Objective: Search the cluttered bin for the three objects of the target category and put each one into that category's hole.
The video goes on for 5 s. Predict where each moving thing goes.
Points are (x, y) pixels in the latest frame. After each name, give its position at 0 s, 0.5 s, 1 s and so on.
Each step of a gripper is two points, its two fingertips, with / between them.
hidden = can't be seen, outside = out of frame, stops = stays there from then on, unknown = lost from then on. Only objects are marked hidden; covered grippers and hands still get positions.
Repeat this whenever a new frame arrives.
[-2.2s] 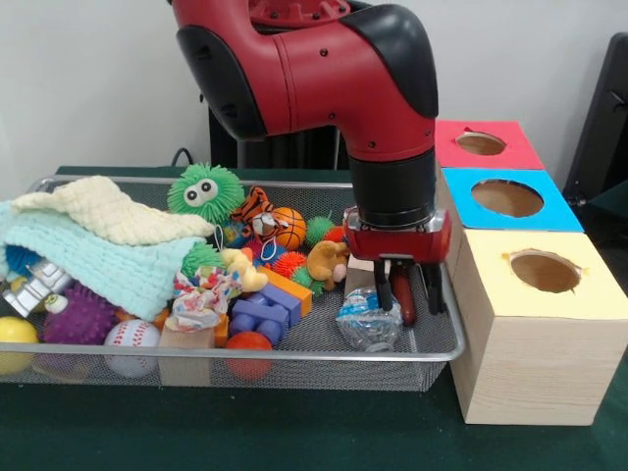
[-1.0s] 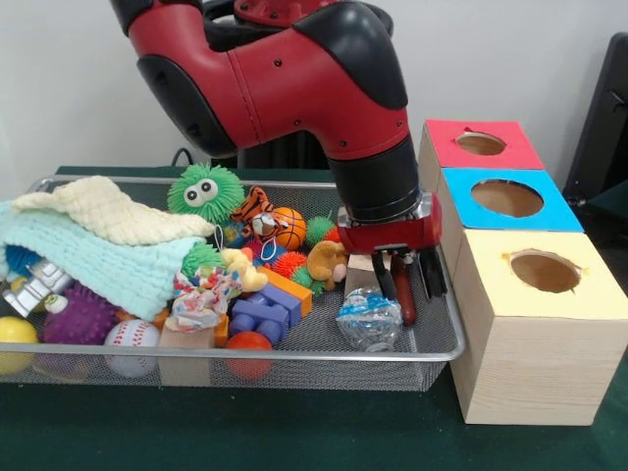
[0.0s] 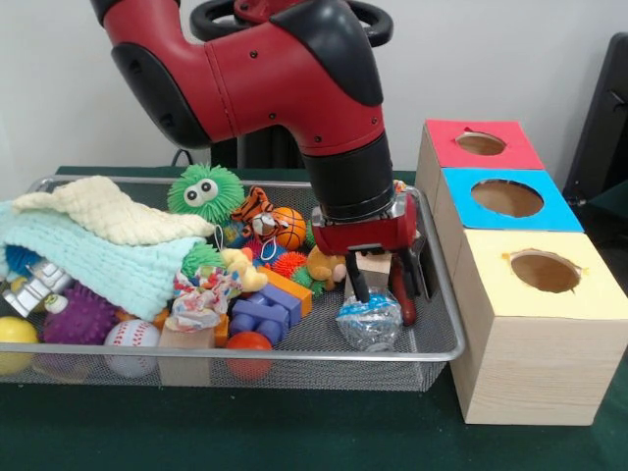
crushed clear plastic bottle: (370, 320) (370, 320) (370, 320) (370, 320) (371, 320) (375, 322) (381, 323) (383, 324) (388, 326) stops
gripper: (404, 295)/(369, 299) (390, 297)/(355, 300) (374, 299)/(339, 301) (356, 303)/(322, 303) (351, 308)/(318, 308) (363, 324)/(330, 323) (365, 326)/(332, 325) (366, 326)/(333, 326) (376, 332)/(343, 333) (380, 330)/(348, 334) (393, 322)/(361, 330)

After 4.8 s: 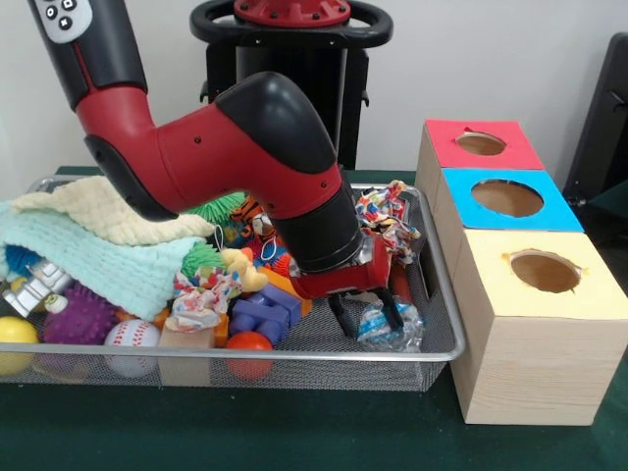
crushed clear plastic bottle: (391, 327) (391, 327) (394, 325) (391, 326) (390, 326) (383, 328) (377, 332) (374, 331) (373, 331) (367, 329) (360, 330)
gripper: (391, 327)/(359, 333) (401, 313)/(369, 324) (411, 311)/(379, 323) (408, 310)/(375, 321) (403, 308)/(371, 319) (395, 310)/(362, 320) (385, 313)/(352, 322) (378, 313)/(345, 322) (378, 313)/(345, 321) (373, 312)/(340, 320) (364, 311)/(331, 318)

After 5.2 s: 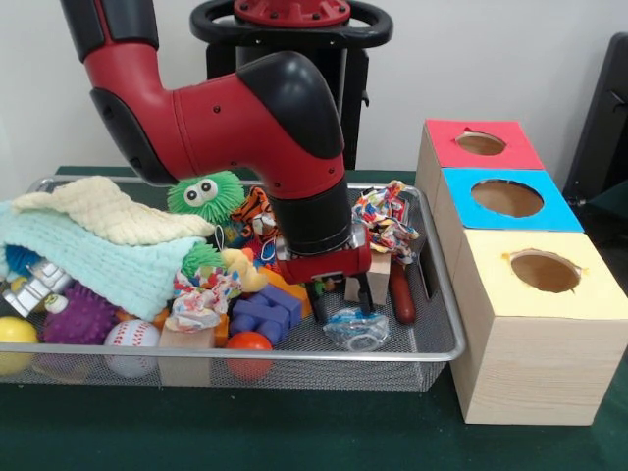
crushed clear plastic bottle: (357, 331) (350, 334) (354, 340) (366, 347) (380, 350) stops
gripper: (362, 312)/(329, 318) (353, 315)/(320, 321) (358, 324)/(325, 330) (365, 330)/(332, 337) (396, 321)/(364, 331) (420, 292)/(390, 304) (427, 286)/(396, 300) (424, 294)/(393, 307) (411, 298)/(379, 307) (383, 300)/(353, 306) (363, 320)/(332, 324)

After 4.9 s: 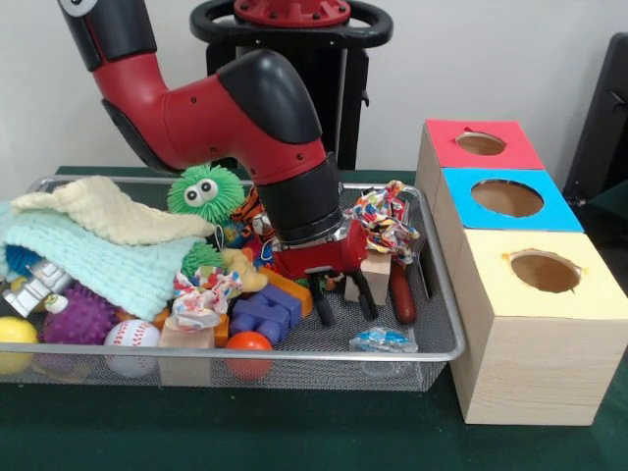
gripper: (364, 319)/(333, 323) (351, 322)/(321, 326) (367, 313)/(337, 316) (367, 313)/(337, 315) (373, 313)/(344, 315) (376, 313)/(346, 315) (376, 313)/(346, 315) (376, 313)/(346, 315) (381, 313)/(351, 315) (402, 313)/(371, 316) (402, 317)/(372, 319)

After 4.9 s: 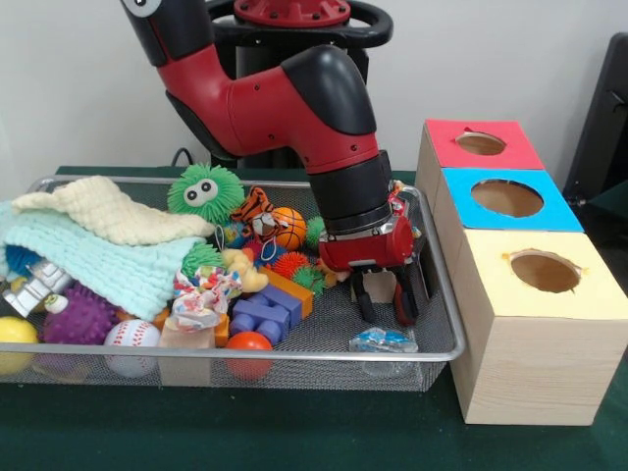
crushed clear plastic bottle: (384, 350) (384, 350) (386, 357) (386, 357) (385, 357) (380, 355) (368, 347) (370, 340) (387, 338) (393, 338) (373, 340)
gripper: (404, 316)/(373, 318) (398, 326)/(368, 327) (395, 346)/(367, 344) (395, 346)/(367, 345) (395, 346)/(367, 345) (392, 344)/(364, 343) (370, 341)/(343, 342) (369, 338)/(344, 339) (375, 334)/(370, 335) (378, 334)/(374, 334) (370, 334)/(366, 334)

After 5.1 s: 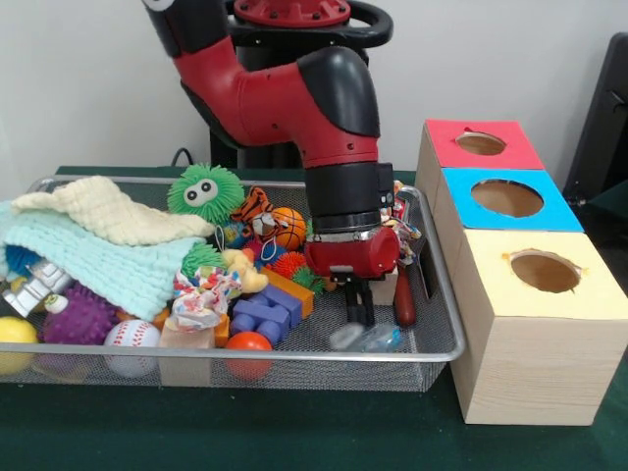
gripper: (362, 333)/(359, 332) (317, 296)/(317, 296) (281, 277)/(281, 277) (250, 278)/(250, 278) (267, 281)/(267, 281) (296, 284)/(296, 284) (320, 285)/(289, 284) (349, 292)/(317, 293) (371, 294)/(339, 298) (391, 295)/(360, 300) (396, 302)/(366, 306)

